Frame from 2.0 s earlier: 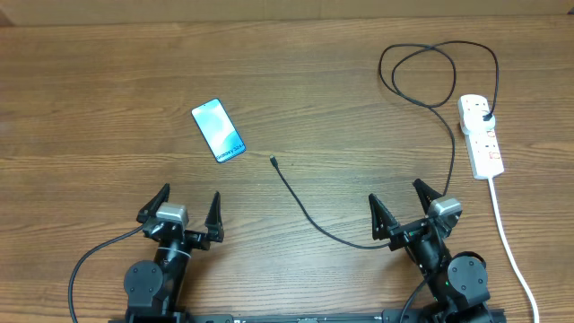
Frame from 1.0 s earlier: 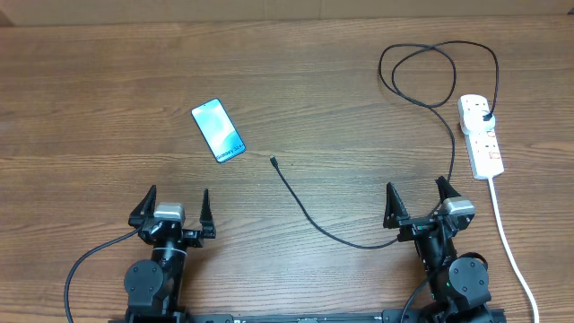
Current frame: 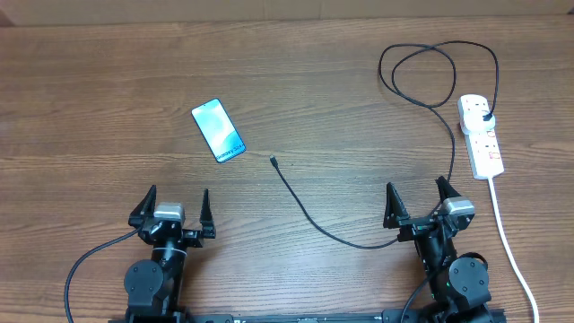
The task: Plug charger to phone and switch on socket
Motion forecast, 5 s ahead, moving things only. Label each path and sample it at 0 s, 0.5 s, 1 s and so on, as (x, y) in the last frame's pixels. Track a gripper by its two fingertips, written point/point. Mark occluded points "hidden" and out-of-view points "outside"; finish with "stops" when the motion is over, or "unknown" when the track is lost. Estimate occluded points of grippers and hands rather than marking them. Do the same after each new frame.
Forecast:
robot's left gripper: (156, 188)/(205, 190) (156, 188)/(205, 190) (156, 188)/(205, 190) (123, 177)/(182, 177) (46, 90)/(133, 95) (127, 37)/(186, 43) (186, 99)/(223, 99) (196, 134)/(233, 128) (202, 132)/(238, 122) (188, 93)/(235, 78) (197, 110)/(238, 94)

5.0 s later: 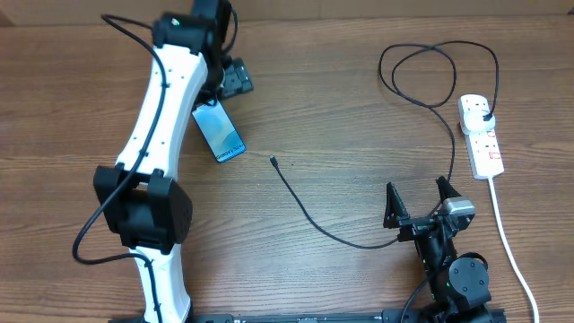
blue-screen smartphone: (218, 130) (218, 130) (219, 130) (221, 130) (221, 130) (221, 130) (221, 130) (221, 130) (224, 145) (225, 153) (225, 153)
robot's left gripper: (197, 110)/(238, 94) (199, 144)/(233, 125) (201, 138)/(234, 119) (205, 135)/(236, 118) (204, 139)/(236, 121) (198, 134)/(235, 117) (204, 132)/(241, 118) (207, 141)/(238, 128) (210, 158)/(240, 148) (207, 162)/(244, 150) (206, 157)/(243, 144)

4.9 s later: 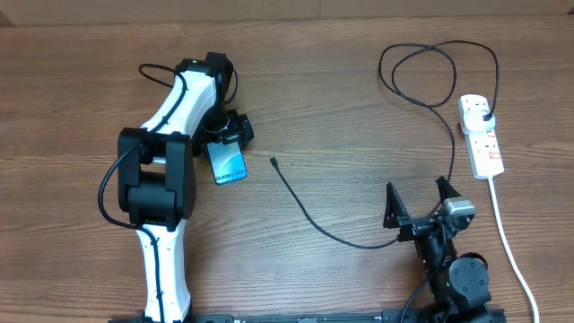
blue-screen smartphone: (225, 153) (225, 153) (225, 153) (225, 153) (233, 152) (245, 153) (248, 154) stops
robot's left gripper: (206, 157)/(243, 145) (207, 156)/(241, 145) (209, 156)/(240, 145) (210, 155)/(240, 146) (221, 153)/(251, 145) (232, 153)/(262, 146) (234, 154)/(264, 147) stops
robot's right gripper: (392, 185)/(438, 179) (392, 185)/(438, 179) (395, 184)/(441, 178) (387, 187)/(434, 173) (362, 152)/(408, 134) (288, 171)/(315, 161) (263, 183)/(283, 180) (257, 173)/(284, 174) (253, 175)/(278, 179) (256, 166)/(278, 171) (265, 161)/(285, 167)

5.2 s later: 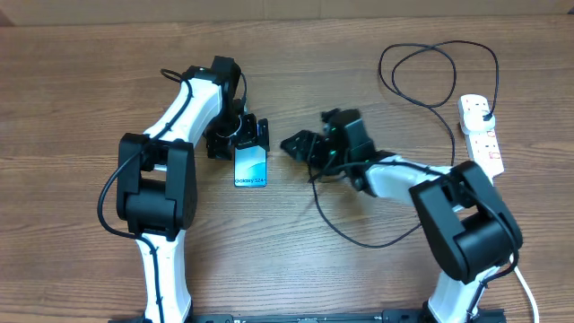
blue-screen smartphone: (250, 155) (247, 156) (246, 158) (251, 162) (263, 166) (265, 165) (266, 166) (267, 166) (267, 165) (264, 166) (261, 149)
robot's left gripper: (230, 158)/(266, 149) (224, 155)/(263, 151) (229, 152)/(263, 150) (237, 158)/(267, 157) (251, 162)/(280, 160) (253, 161)/(283, 158) (253, 161)/(288, 157) (252, 161)/(288, 156) (245, 158)/(280, 149) (243, 155)/(276, 142) (222, 115)/(251, 102)
robot's right gripper: (285, 147)/(303, 156) (271, 156)/(289, 163) (261, 161)/(282, 168) (256, 165)/(279, 171) (250, 170)/(269, 173) (257, 170)/(270, 173) (263, 171)/(269, 173) (265, 172)/(270, 174) (268, 170)/(271, 171) (268, 169)/(268, 169) (267, 141)/(267, 141)

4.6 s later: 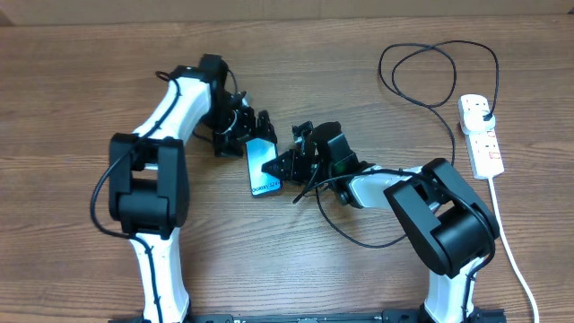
blue-screen smartphone: (263, 166) (261, 145) (259, 130) (261, 117) (262, 108) (257, 113) (244, 120) (225, 129) (206, 137) (241, 157) (276, 177)
robot's left gripper: (241, 152)/(273, 138) (227, 112)/(255, 99) (245, 104)/(263, 92) (258, 103)/(270, 94) (270, 102)/(275, 98) (267, 103)/(267, 102) (233, 124)/(234, 124) (220, 128)/(221, 127) (208, 136)/(209, 135) (248, 164)/(249, 163) (281, 176)/(282, 176)
robot's right gripper: (266, 167)/(266, 167) (265, 141)/(265, 141) (264, 141)/(264, 141) (265, 123)/(265, 123) (267, 117)/(267, 117) (266, 127)/(264, 133) (264, 163)/(267, 167) (272, 176)/(273, 177) (293, 173)/(295, 174) (364, 151)/(364, 151) (375, 140)/(416, 149)

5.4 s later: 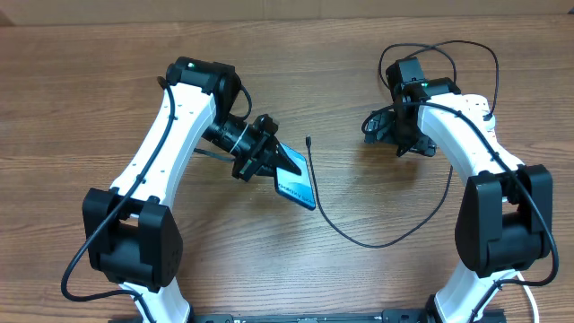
blue-screen smartphone: (294, 175) (302, 167) (306, 163) (308, 161) (308, 160) (308, 158) (309, 156) (309, 155) (309, 154) (289, 150) (264, 145)
robot's left gripper: (298, 174)/(298, 173) (307, 164)/(307, 163) (310, 159)/(310, 158) (311, 158)/(311, 157) (311, 157)/(311, 157) (312, 155)/(312, 154) (313, 151)/(313, 150) (313, 150)/(314, 149) (314, 150)/(314, 149) (297, 173)/(298, 172) (256, 141)/(257, 141)

